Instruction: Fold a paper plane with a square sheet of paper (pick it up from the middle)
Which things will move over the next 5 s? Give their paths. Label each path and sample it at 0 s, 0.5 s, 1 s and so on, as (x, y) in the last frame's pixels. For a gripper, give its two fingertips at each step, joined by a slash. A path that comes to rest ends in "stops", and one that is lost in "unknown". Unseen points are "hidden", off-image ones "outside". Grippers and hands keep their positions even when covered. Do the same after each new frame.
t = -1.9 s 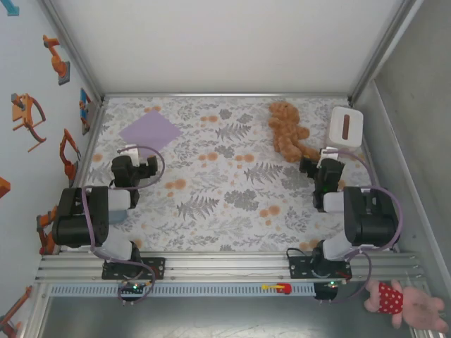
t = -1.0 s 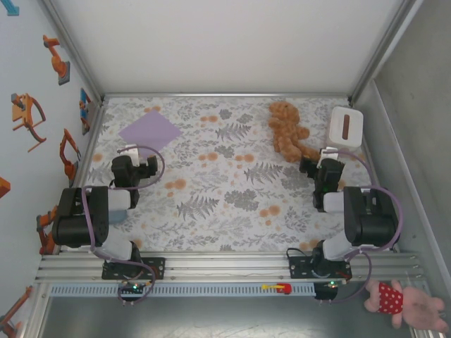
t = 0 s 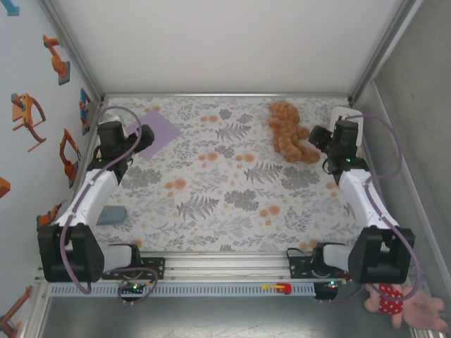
purple paper sheet: (150, 134) (150, 134) (150, 134) (152, 134) (178, 154) (202, 178) (206, 183) (206, 183) (205, 184) (202, 185) (200, 187)
robot's left gripper: (125, 142)/(146, 132) (147, 142)/(158, 133) (150, 140)/(157, 134) (154, 146)/(161, 140) (176, 165)/(184, 161) (201, 195)/(210, 194) (186, 182)/(194, 178) (189, 187)/(194, 184) (189, 189)/(194, 186) (190, 189)/(196, 185) (191, 188)/(201, 179)
robot's right gripper: (317, 132)/(336, 142) (246, 138)/(262, 141) (226, 150)/(239, 152) (226, 150)/(239, 152) (229, 149)/(242, 151) (238, 153)/(250, 156) (230, 169)/(236, 170) (225, 172)/(227, 173) (224, 174)/(227, 175) (221, 174)/(223, 175) (217, 175)/(219, 175)

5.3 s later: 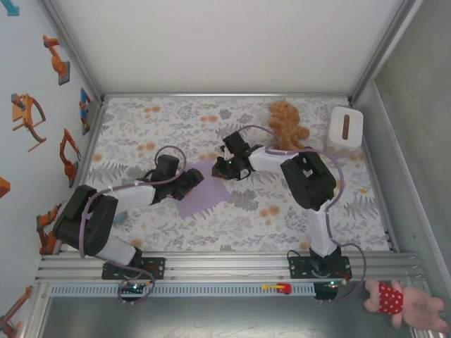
purple paper sheet: (198, 188) (199, 188) (200, 188) (195, 187) (192, 187) (194, 176) (204, 158) (207, 154) (208, 153) (211, 153) (211, 156)
robot's left gripper: (191, 189)/(202, 180) (180, 190)/(193, 180) (185, 192)/(198, 180) (186, 190)/(199, 179) (187, 193)/(195, 186) (189, 176)/(194, 172) (204, 155)/(208, 151) (204, 153)/(207, 149) (206, 152)/(209, 148) (207, 153)/(210, 149) (206, 156)/(208, 153)
robot's right gripper: (213, 176)/(215, 177) (215, 176)/(217, 177) (214, 177)/(216, 177) (204, 181)/(206, 182) (200, 184)/(202, 185) (217, 159)/(222, 161) (218, 147)/(224, 153) (218, 145)/(221, 150) (217, 145)/(221, 151) (216, 147)/(220, 153) (219, 147)/(220, 149)

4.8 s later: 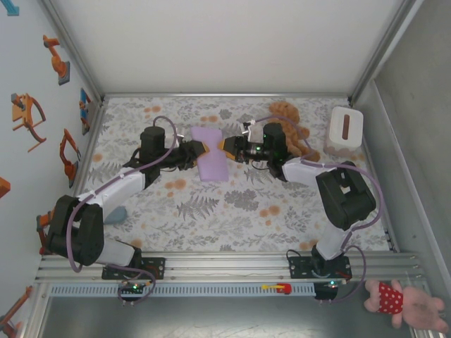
purple paper sheet: (210, 154) (214, 158) (242, 142) (234, 166) (219, 169) (221, 173) stops
robot's left gripper: (206, 155)/(208, 151) (203, 160)/(208, 152) (188, 163)/(201, 151) (186, 173)/(198, 162) (198, 182)/(213, 172) (206, 179)/(217, 173) (207, 181)/(215, 177) (206, 182)/(214, 178) stops
robot's right gripper: (218, 146)/(220, 150) (222, 152)/(222, 152) (247, 133)/(248, 133) (220, 160)/(220, 160) (222, 159)/(222, 159) (223, 164)/(223, 164) (223, 166)/(224, 167) (236, 155)/(241, 158) (238, 158)/(243, 160) stops

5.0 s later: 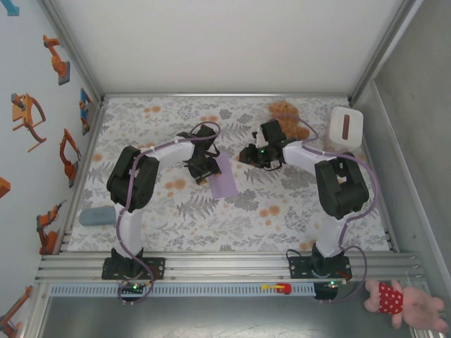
robot's left gripper: (206, 184)/(217, 179) (206, 184)/(217, 180) (206, 184)/(217, 180) (207, 184)/(217, 180) (207, 184)/(217, 180) (207, 184)/(217, 180) (207, 184)/(218, 180) (207, 185)/(218, 180) (207, 185)/(218, 180) (207, 182)/(219, 177) (209, 168)/(216, 164)
robot's right gripper: (240, 160)/(245, 163) (239, 160)/(245, 163) (238, 161)/(243, 163) (233, 169)/(236, 170) (227, 173)/(227, 173) (227, 175)/(227, 175) (227, 173)/(227, 173) (227, 173)/(227, 173) (227, 175)/(227, 176) stops

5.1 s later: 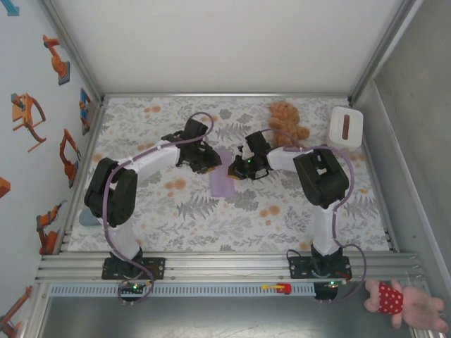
robot's left gripper: (215, 168)/(220, 166) (224, 175)/(224, 175) (220, 177)/(220, 177) (210, 179)/(210, 179) (223, 169)/(223, 169) (205, 169)/(205, 169) (220, 165)/(220, 165) (208, 172)/(208, 172) (221, 160)/(221, 160) (211, 163)/(211, 163) (207, 154)/(207, 154)

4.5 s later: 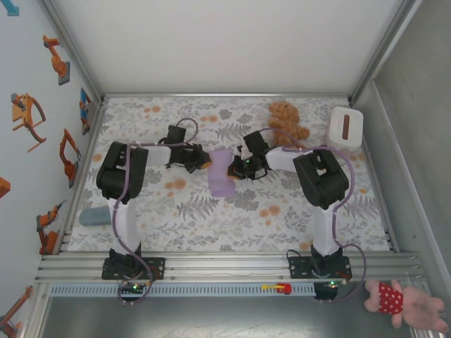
robot's left gripper: (212, 163)/(212, 163) (207, 154)/(207, 154) (214, 157)/(214, 157) (197, 147)/(197, 147) (221, 173)/(221, 173) (215, 180)/(215, 180) (210, 178)/(210, 178) (215, 185)/(215, 185) (214, 180)/(214, 180) (213, 190)/(213, 190) (215, 184)/(215, 184)

